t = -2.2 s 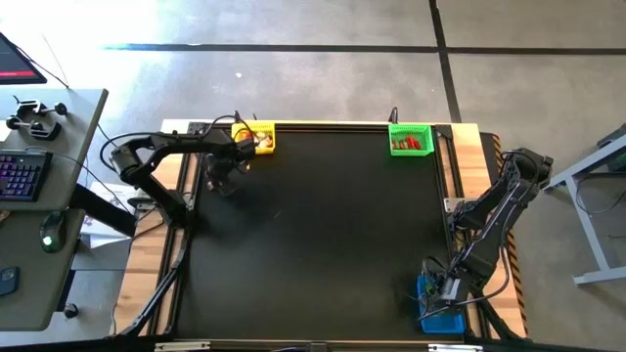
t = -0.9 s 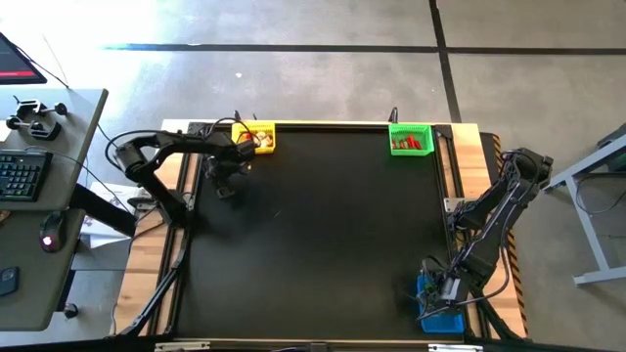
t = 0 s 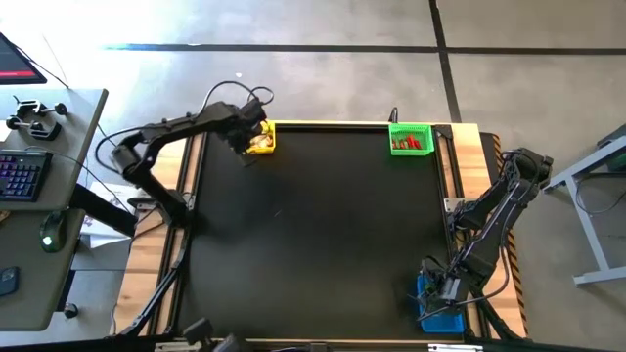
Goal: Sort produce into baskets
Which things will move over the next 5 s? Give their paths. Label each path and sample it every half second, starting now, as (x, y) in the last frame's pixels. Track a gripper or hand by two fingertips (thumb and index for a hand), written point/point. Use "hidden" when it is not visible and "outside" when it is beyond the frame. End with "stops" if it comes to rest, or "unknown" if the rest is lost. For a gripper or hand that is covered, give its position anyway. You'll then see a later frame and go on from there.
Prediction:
yellow basket with produce: (253, 137) (256, 133) (258, 130) (258, 131) (256, 134) (253, 138) (255, 139) (261, 145) (263, 146) (263, 144) (263, 138)
left gripper: (254, 145)/(252, 142) (259, 140)/(257, 137) (262, 136)/(260, 133) (260, 135)/(258, 132) (260, 135)/(258, 131) (264, 135)/(262, 131) (275, 135)/(273, 132) (285, 144)/(283, 141) (275, 154)/(274, 151) (264, 160)/(263, 157) (265, 156)/(264, 153)
right gripper: (424, 294)/(427, 298) (424, 294)/(427, 298) (424, 294)/(427, 298) (424, 293)/(427, 297) (424, 293)/(427, 297) (424, 294)/(427, 297) (423, 294)/(426, 298) (420, 294)/(423, 297) (406, 276)/(409, 279) (392, 255)/(394, 258) (381, 239)/(383, 242)

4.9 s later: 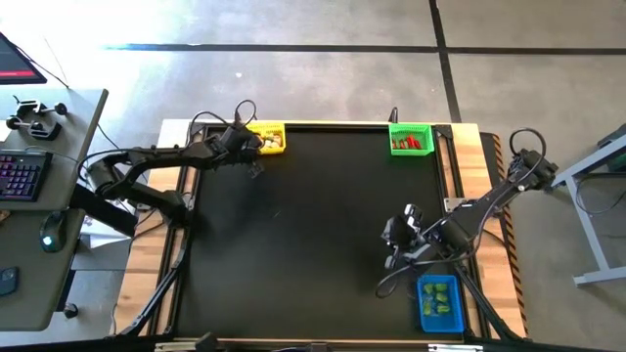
left gripper: (263, 154)/(262, 151) (271, 165)/(270, 162) (275, 172)/(275, 170) (270, 178)/(270, 176) (258, 184)/(258, 182) (248, 181)/(248, 179) (245, 180)/(245, 178) (240, 182)/(240, 180) (245, 179)/(245, 177) stops
right gripper: (385, 243)/(387, 246) (364, 223)/(365, 225) (345, 201)/(345, 203) (351, 187)/(351, 189) (375, 178)/(375, 180) (386, 184)/(386, 186) (394, 177)/(394, 179) (398, 170)/(398, 172) stops

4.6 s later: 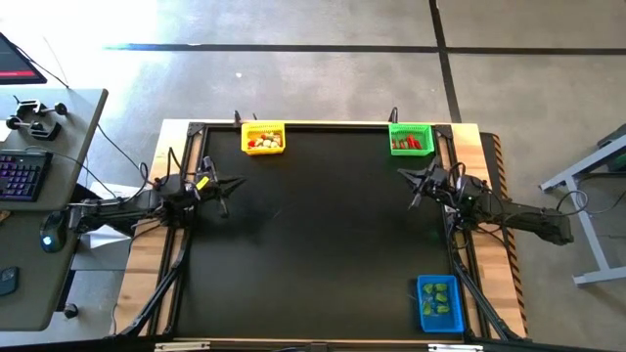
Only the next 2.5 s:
human hand: outside outside outside (5, 257)/(20, 238) (28, 238)/(40, 217) (29, 242)/(43, 218)

